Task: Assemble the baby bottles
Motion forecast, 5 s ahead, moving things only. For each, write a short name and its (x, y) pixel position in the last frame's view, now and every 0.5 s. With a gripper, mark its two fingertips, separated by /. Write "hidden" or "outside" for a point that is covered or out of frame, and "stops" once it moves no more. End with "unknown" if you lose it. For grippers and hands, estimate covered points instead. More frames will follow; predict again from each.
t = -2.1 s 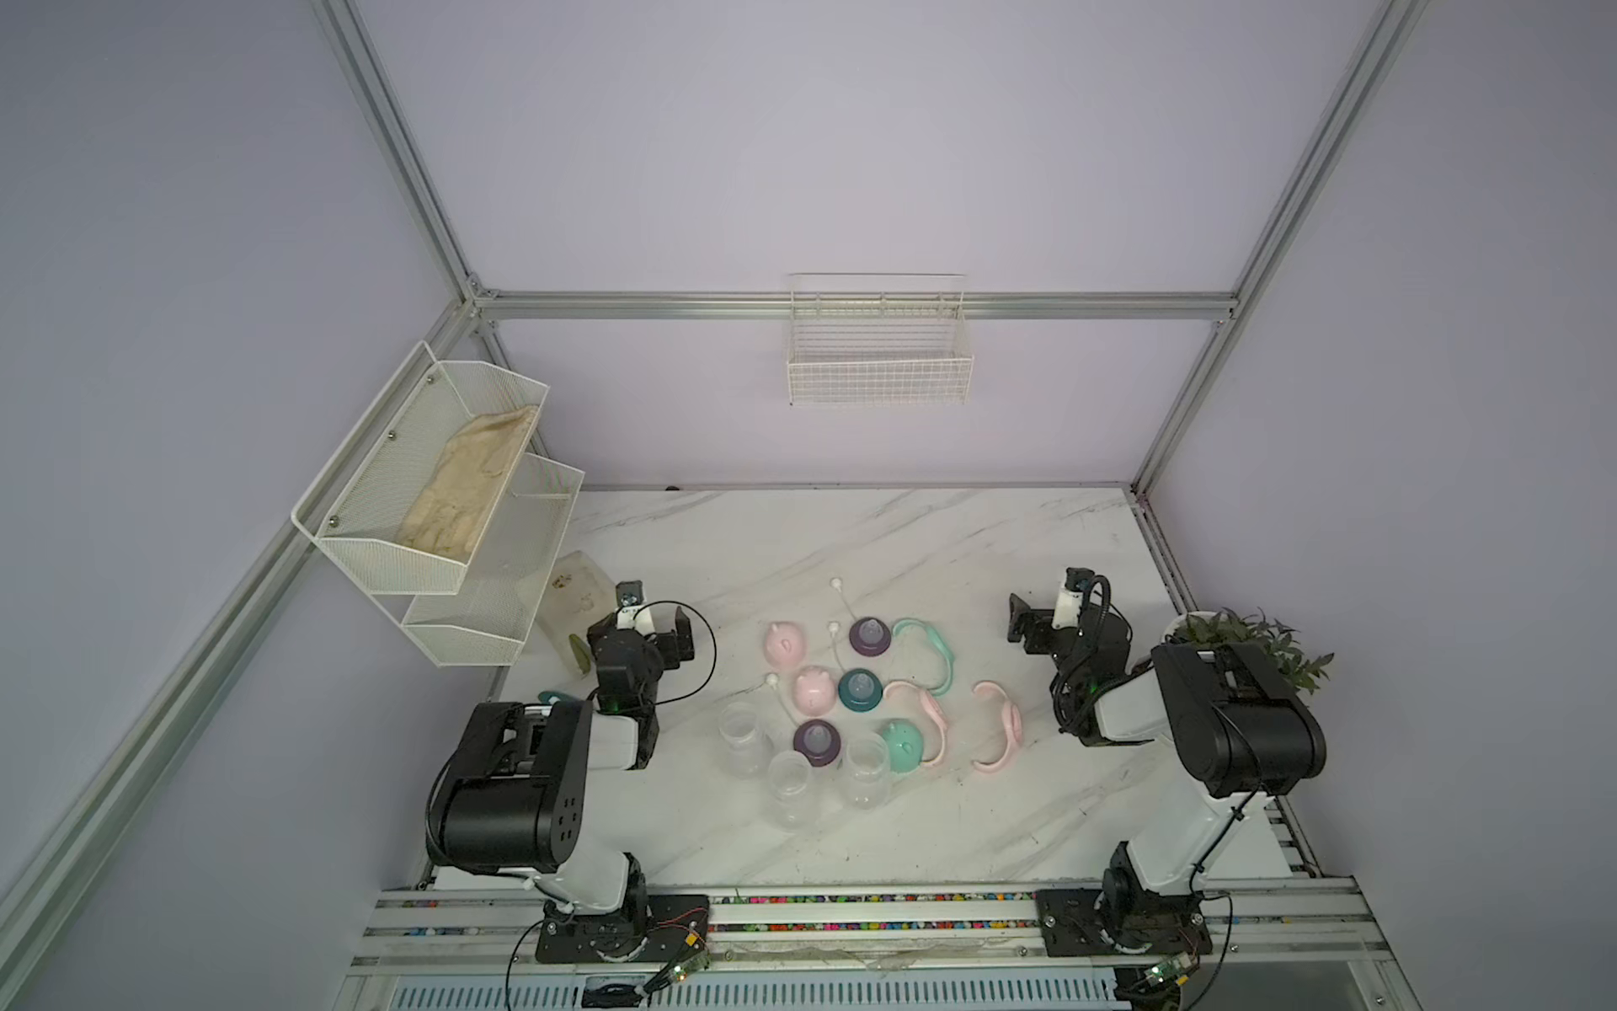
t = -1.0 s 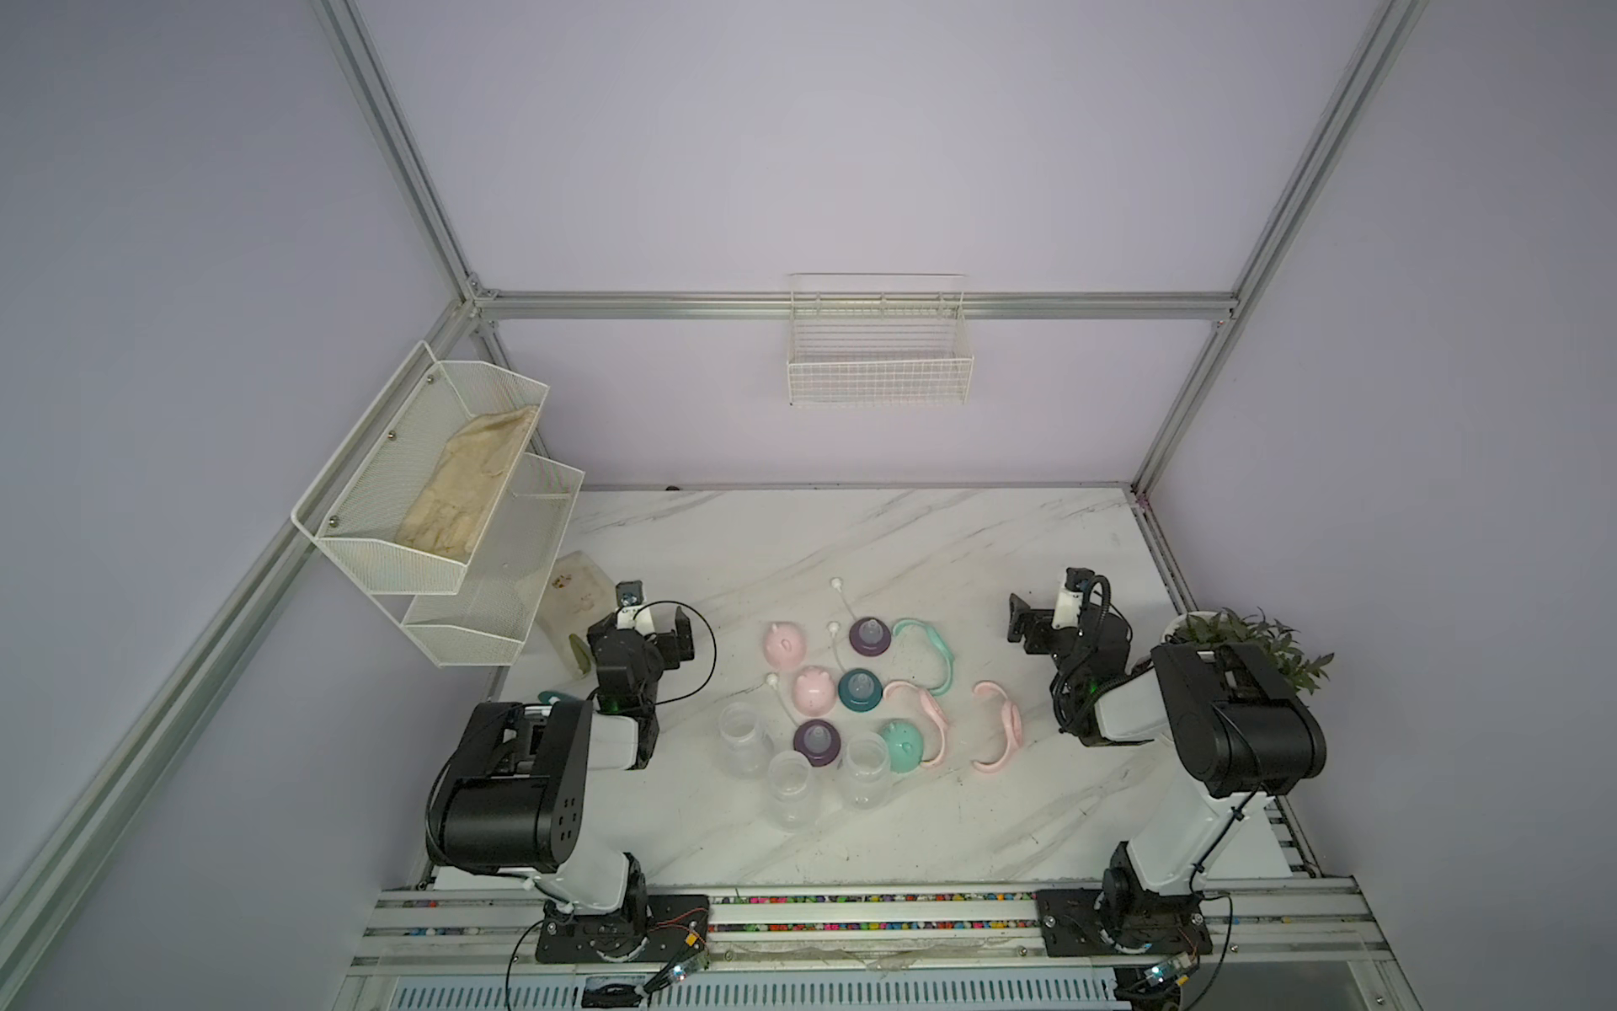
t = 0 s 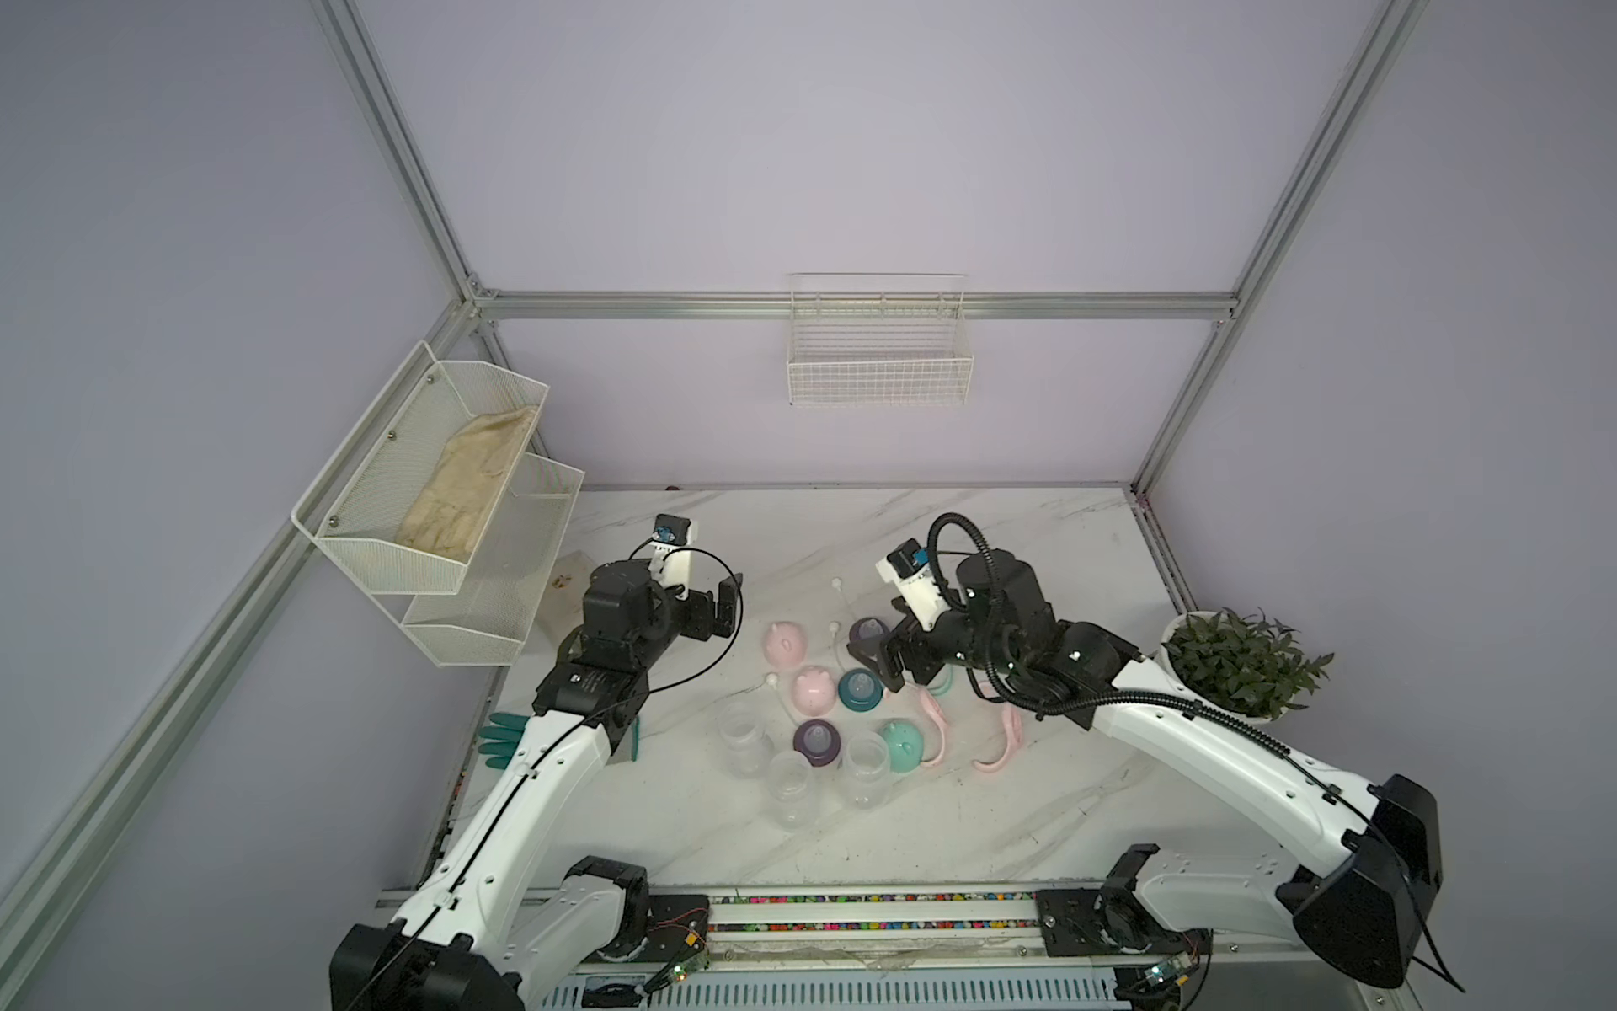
clear bottle body: (864, 768) (864, 768) (864, 768) (864, 768) (864, 768) (861, 692) (880, 599) (841, 576) (811, 566) (811, 559) (782, 529)
robot's left gripper: (672, 562)/(739, 578) (667, 574)/(735, 592) (668, 579)/(736, 597) (669, 580)/(737, 598) (670, 581)/(738, 599) (721, 550)/(779, 582) (786, 569)/(815, 630) (802, 577)/(827, 636) (805, 568)/(832, 629) (810, 574)/(832, 618) (750, 530)/(796, 558)
robot's right gripper: (850, 651)/(892, 608) (846, 752)/(883, 704) (848, 776)/(885, 730) (843, 781)/(880, 738) (848, 772)/(874, 742) (847, 689)/(881, 666) (871, 569)/(901, 553) (831, 572)/(848, 556) (812, 572)/(823, 557) (808, 566)/(823, 549) (900, 576)/(944, 571)

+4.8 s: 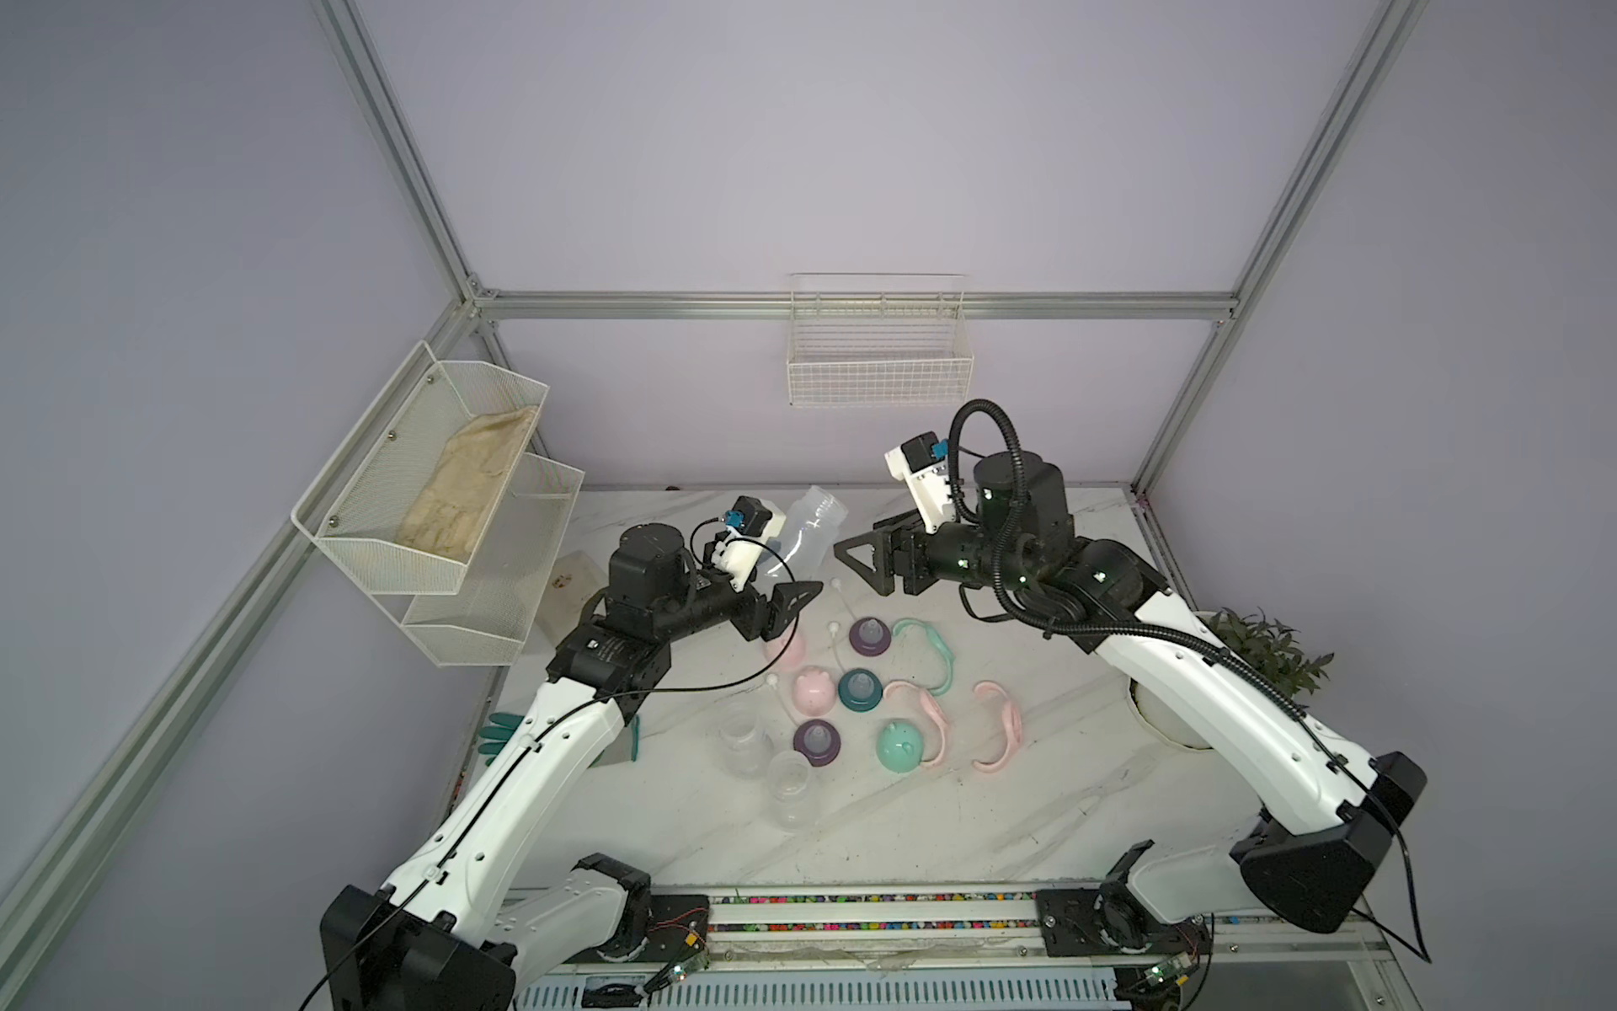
clear bottle body: (801, 541) (753, 511) (740, 505) (768, 527) (795, 549) (826, 574) (839, 564) stops
pink handle ring: (1003, 725) (1003, 725) (1003, 725) (998, 677) (994, 629) (955, 551) (906, 541) (867, 534) stops
robot's left gripper: (781, 547)/(818, 583) (728, 524)/(778, 547) (716, 519)/(768, 543) (721, 521)/(773, 546) (744, 533)/(790, 560) (798, 582)/(835, 618) (814, 567)/(852, 604) stops
robot's right gripper: (838, 549)/(877, 531) (977, 682)/(1018, 687) (1003, 753)/(1029, 766) (991, 752)/(1010, 765) (1009, 734)/(1014, 738) (970, 591)/(976, 592) (894, 563)/(900, 563) (877, 565)/(883, 565) stops

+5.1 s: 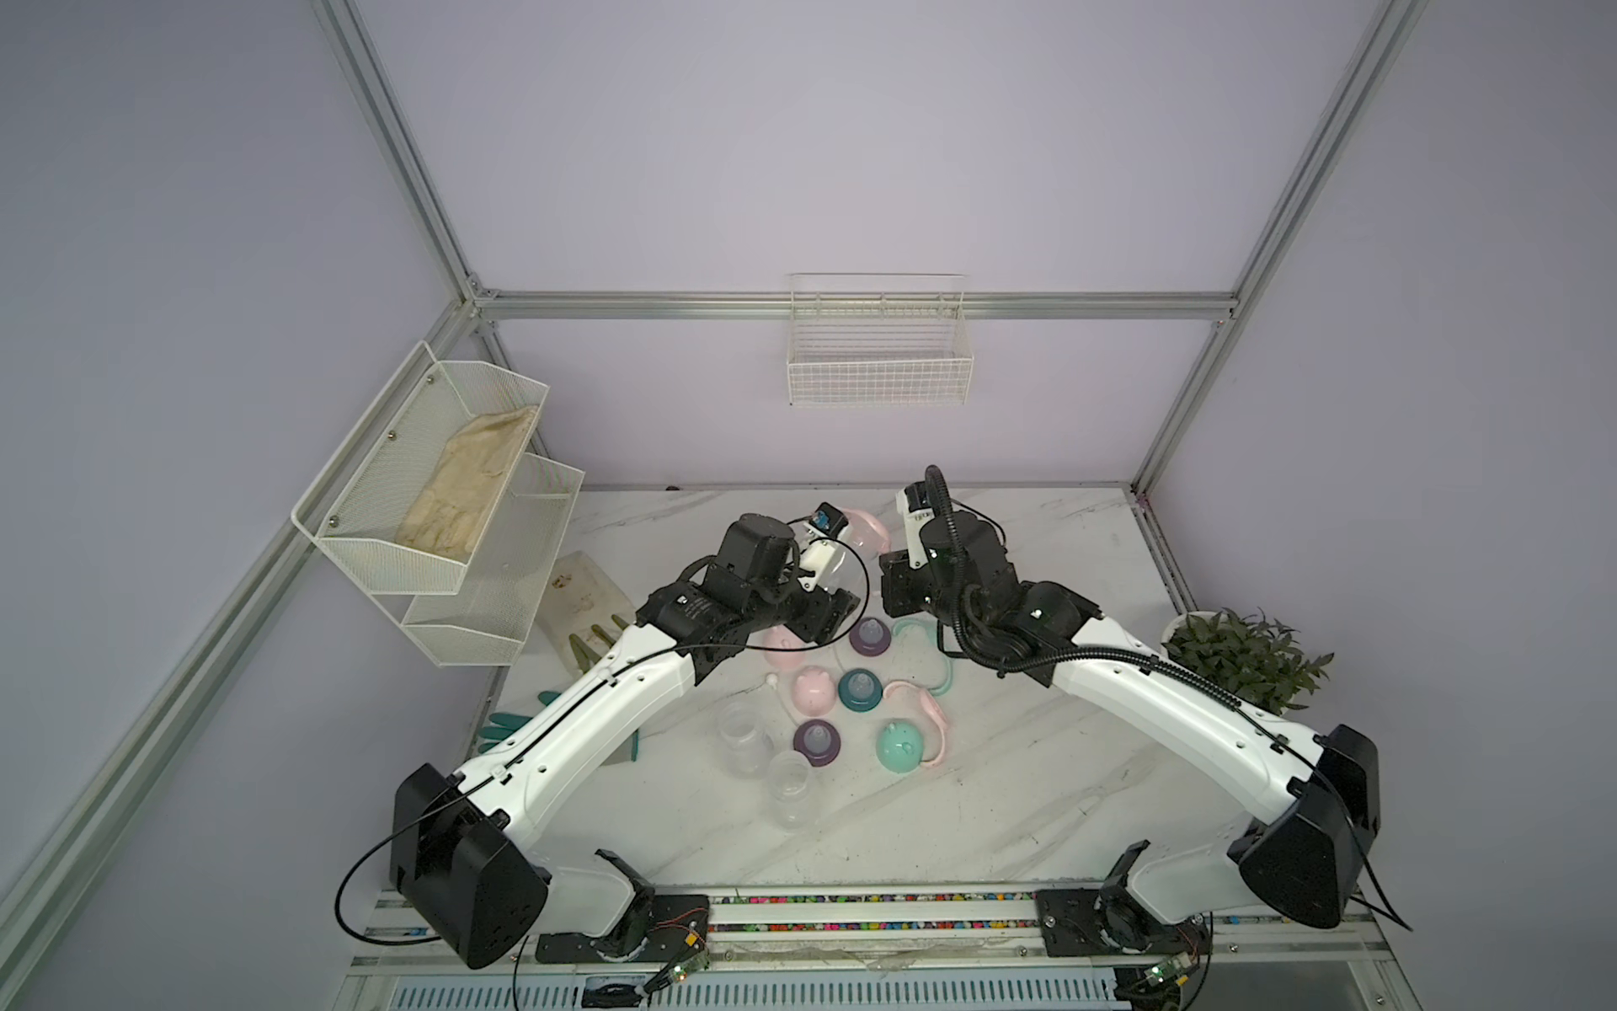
clear bottle body: (844, 556) (844, 551) (847, 550) (853, 549) (859, 548) (861, 547) (862, 546) (854, 544) (844, 541) (808, 508) (793, 543)
pink handle ring: (862, 536) (859, 531) (865, 529) (871, 526) (877, 523) (880, 526) (882, 528) (870, 524) (854, 518) (814, 490) (801, 528)
robot's left gripper: (812, 569)/(854, 600) (814, 568)/(856, 597) (824, 573)/(865, 600) (827, 564)/(869, 594) (830, 565)/(871, 594) (837, 568)/(878, 595) (836, 570)/(878, 594) (830, 567)/(871, 596) (825, 544)/(867, 576) (780, 514)/(829, 540) (772, 543)/(817, 584)
robot's right gripper: (878, 562)/(884, 561) (875, 560)/(881, 559) (879, 560)/(884, 558) (891, 548)/(896, 546) (893, 555)/(898, 553) (898, 557)/(903, 555) (895, 559)/(900, 557) (889, 561)/(894, 559) (867, 576)/(896, 556) (874, 591)/(914, 564) (853, 633)/(895, 616)

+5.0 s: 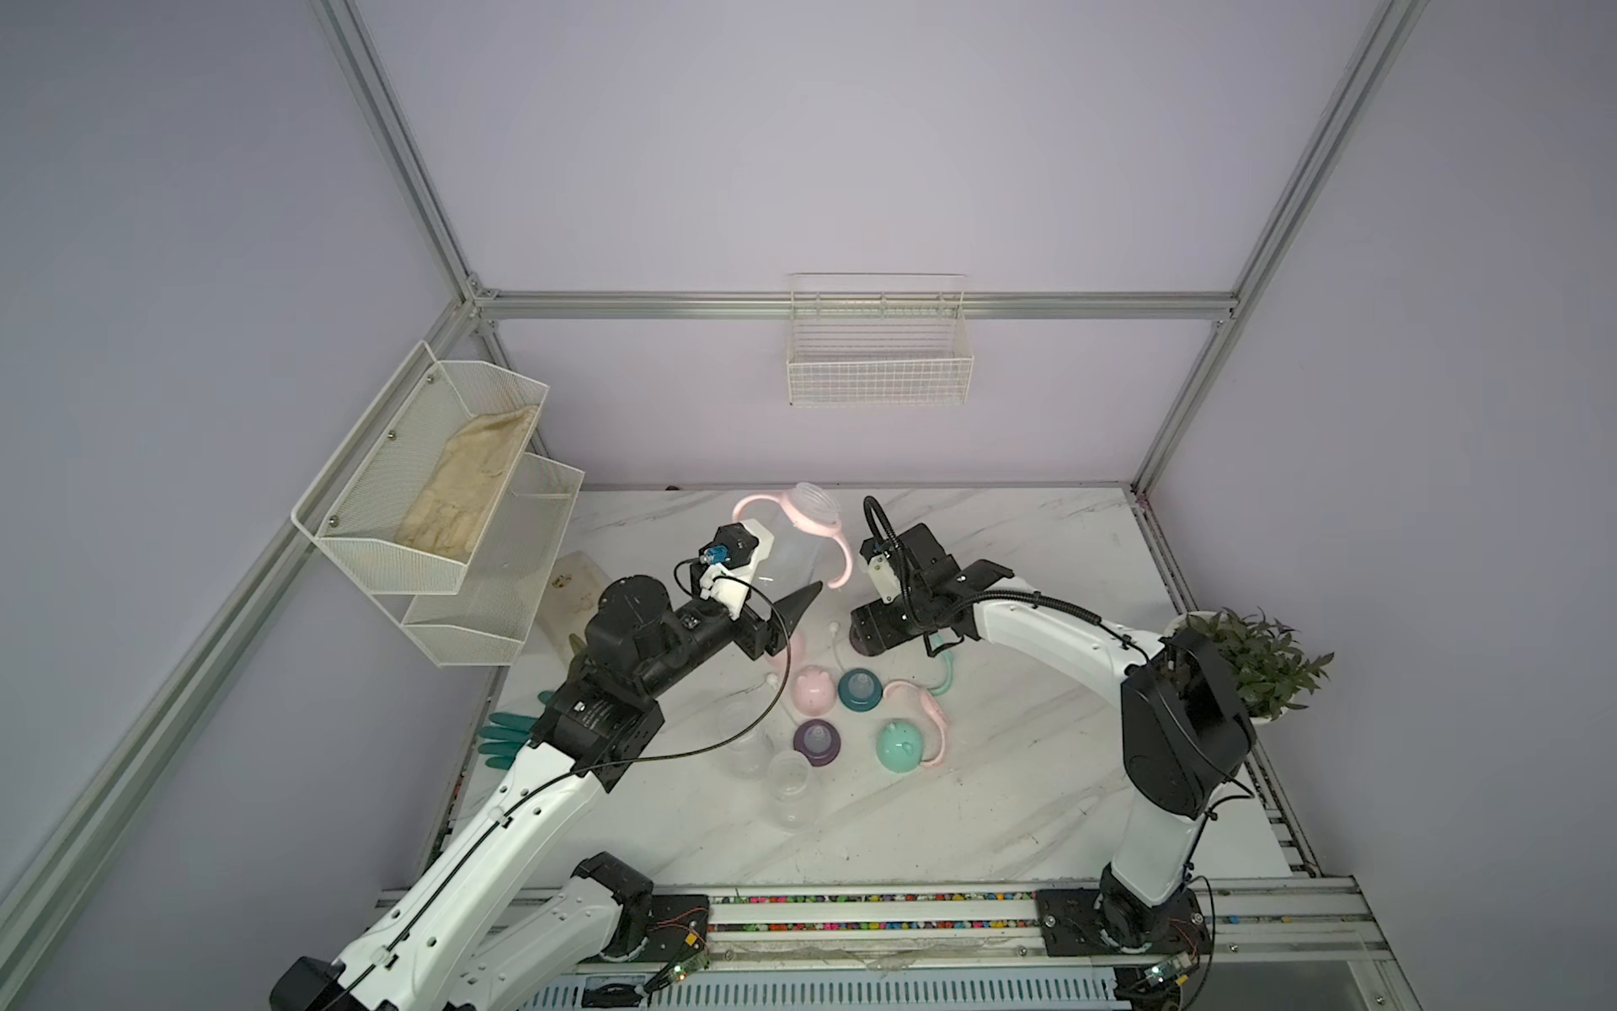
clear bottle body: (793, 543) (796, 571) (798, 579) (796, 579) (795, 577) (794, 580) (798, 596) (806, 604) stops
pink handle ring: (801, 528) (806, 556) (808, 564) (806, 564) (805, 562) (801, 567) (803, 581) (814, 591) stops
purple nipple collar with straw: (869, 634) (869, 634) (869, 634) hidden hidden (874, 548) (879, 503) (864, 483) (854, 495) stops
robot's left gripper: (772, 543)/(817, 584) (781, 564)/(821, 612) (783, 574)/(821, 621) (780, 573)/(819, 621) (778, 570)/(819, 614) (779, 577)/(819, 619) (776, 593)/(817, 626) (785, 603)/(824, 637) stops
robot's right gripper: (853, 633)/(895, 616) (843, 635)/(887, 618) (847, 644)/(892, 626) (848, 651)/(888, 631) (852, 648)/(886, 632) (857, 553)/(895, 540) (864, 516)/(903, 499) (846, 504)/(882, 484) (837, 516)/(871, 495) stops

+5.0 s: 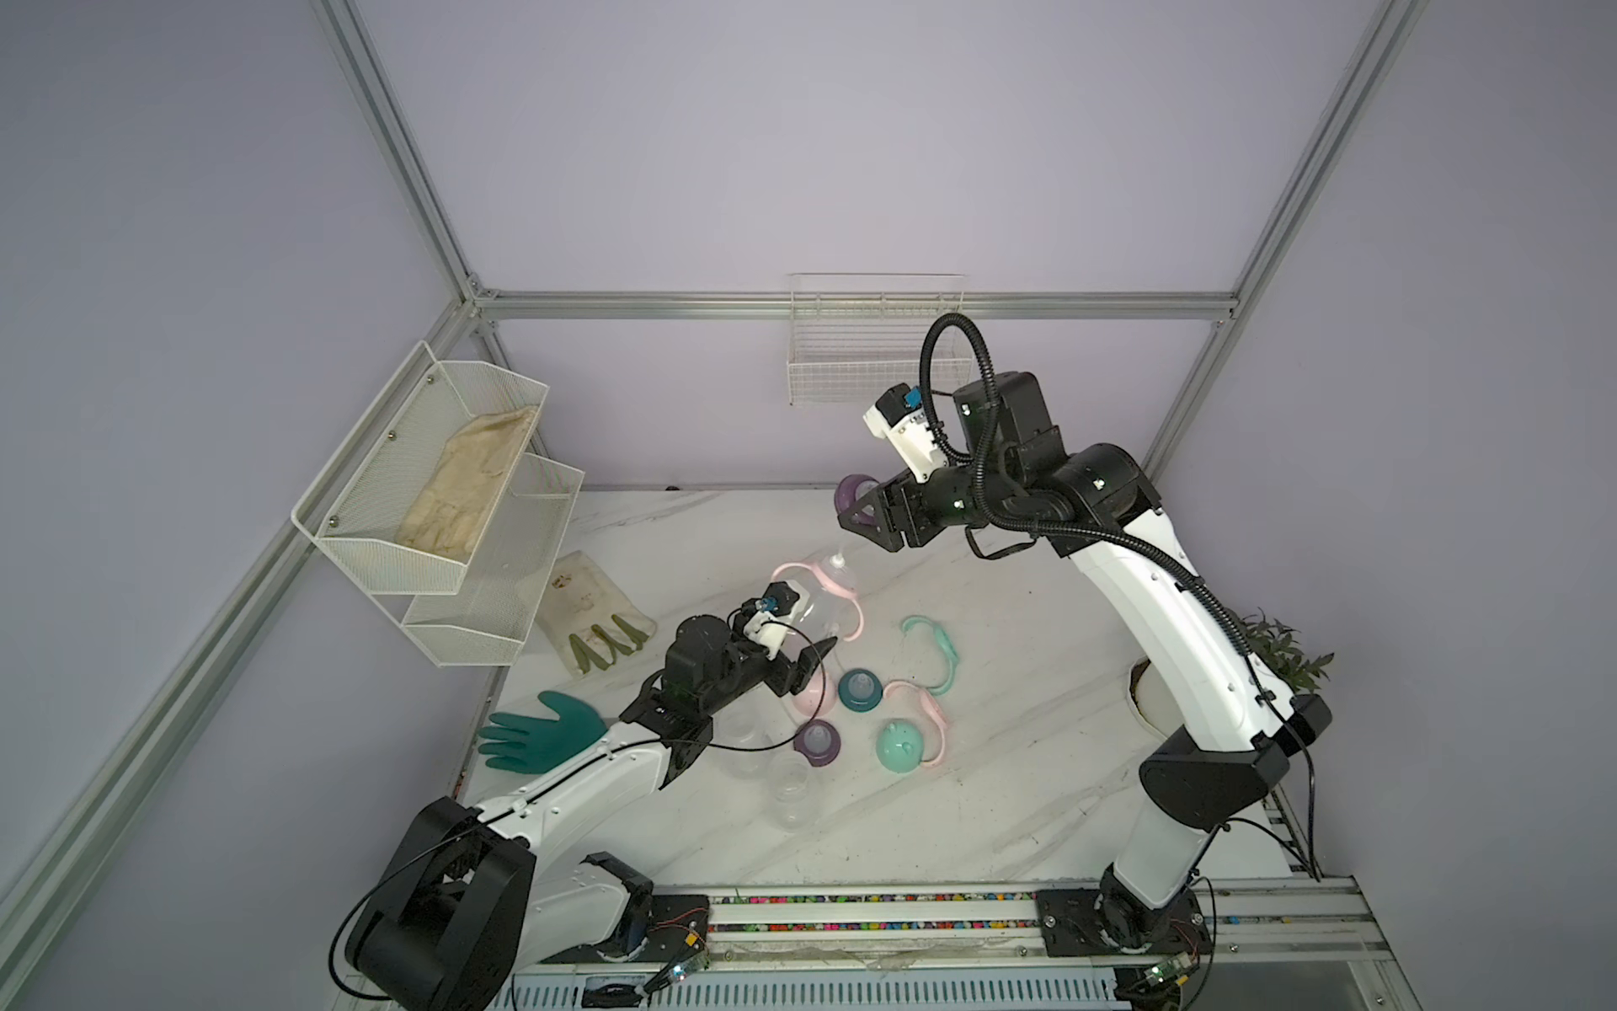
purple nipple collar with straw: (859, 500) (845, 528) (846, 556) (859, 556) (862, 570) (863, 576) (859, 578) (854, 574) (837, 557) (851, 575) (845, 559)
robot's left gripper: (796, 604)/(832, 638) (802, 597)/(837, 633) (811, 587)/(844, 632) (811, 585)/(844, 634) (816, 590)/(846, 638) (816, 594)/(846, 642) (815, 592)/(845, 641) (801, 590)/(834, 635) (772, 567)/(808, 607) (795, 587)/(828, 634) (799, 585)/(831, 632)
robot's right gripper: (841, 521)/(874, 499) (831, 548)/(859, 529) (836, 578)/(860, 562) (853, 570)/(878, 557) (855, 589)/(877, 576) (855, 594)/(877, 581) (852, 593)/(873, 581) (845, 590)/(867, 583) (826, 564)/(846, 567) (841, 587)/(857, 583) (846, 586)/(862, 584)

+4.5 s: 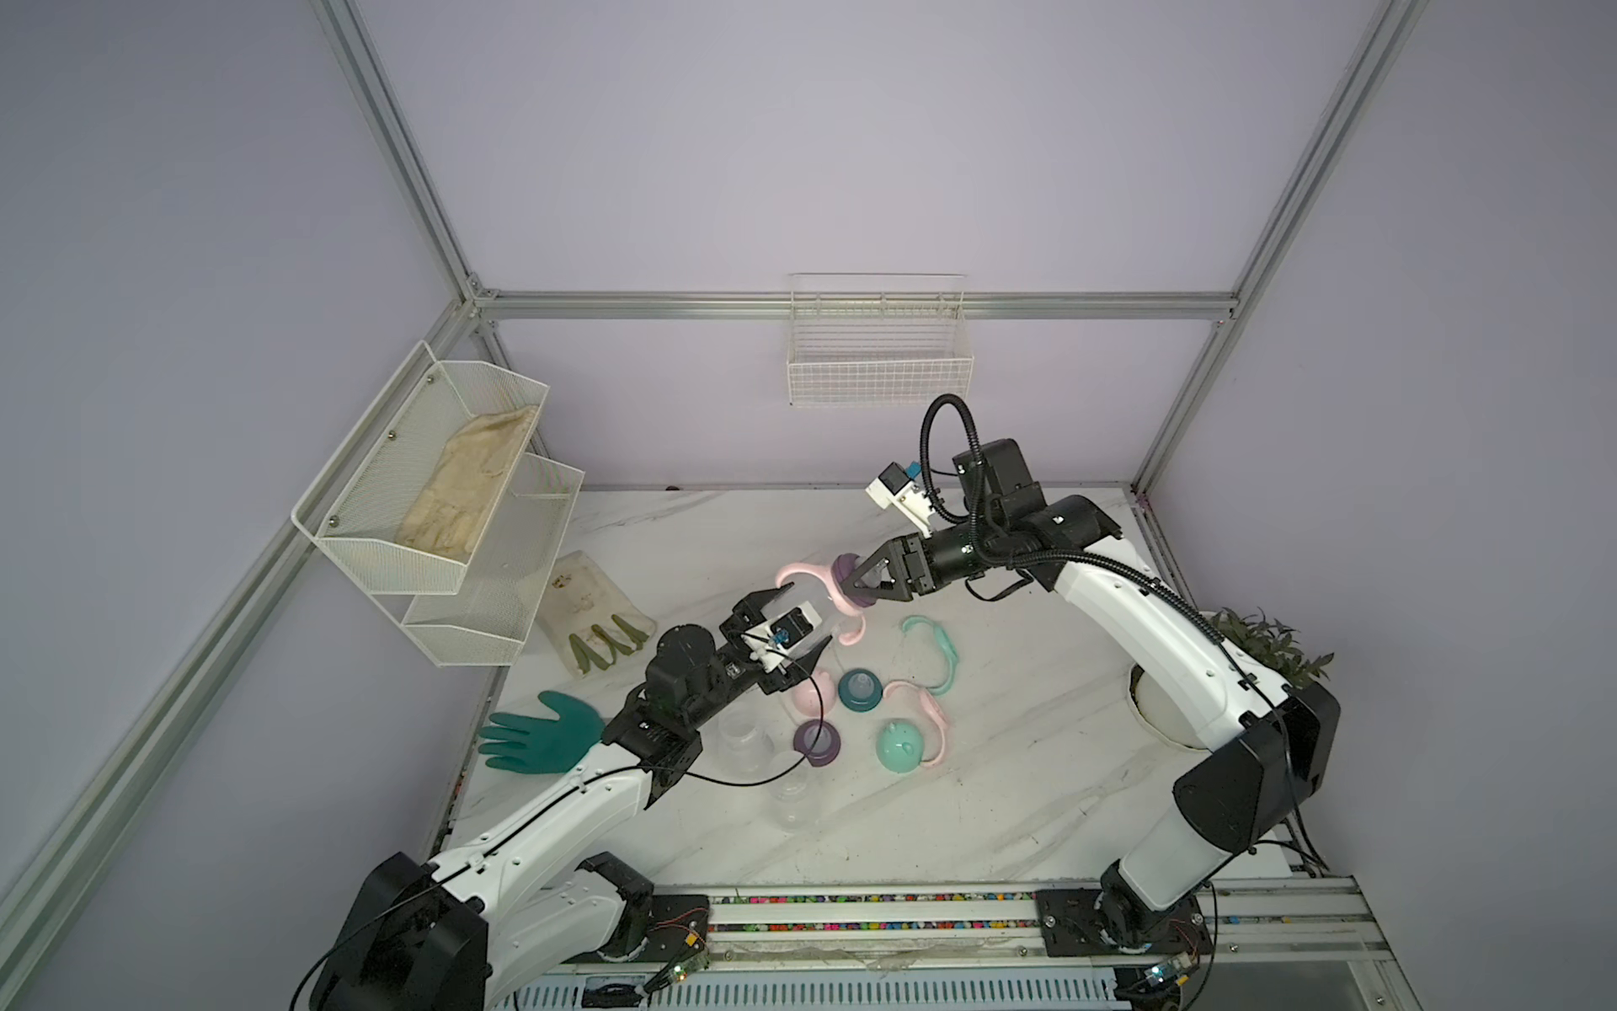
clear bottle body: (814, 609) (805, 592) (797, 575) (803, 577) (819, 592) (836, 606) (834, 602) (830, 595) (834, 602) (831, 601) (820, 584)
pink handle ring: (826, 596) (819, 578) (811, 559) (818, 561) (833, 578) (848, 596) (845, 590) (840, 583) (846, 589) (844, 587) (832, 569)
purple nipple collar with straw: (852, 576) (844, 557) (837, 538) (847, 543) (870, 563) (892, 582) (889, 575) (879, 564) (873, 568) (886, 571) (870, 548)
robot's left gripper: (798, 590)/(830, 637) (796, 582)/(829, 628) (765, 545)/(802, 584) (792, 554)/(833, 595) (819, 578)/(854, 626) (829, 592)/(859, 643) (813, 576)/(849, 624) (817, 575)/(852, 624) (821, 585)/(853, 632) (821, 586)/(853, 633) (801, 568)/(840, 609)
robot's right gripper: (843, 590)/(859, 585) (844, 582)/(860, 581) (821, 535)/(838, 546) (831, 545)/(861, 541) (866, 565)/(901, 542) (877, 568)/(914, 547) (882, 574)/(916, 563) (875, 561)/(890, 559) (871, 540)/(881, 538) (868, 531)/(891, 527) (880, 544)/(911, 549)

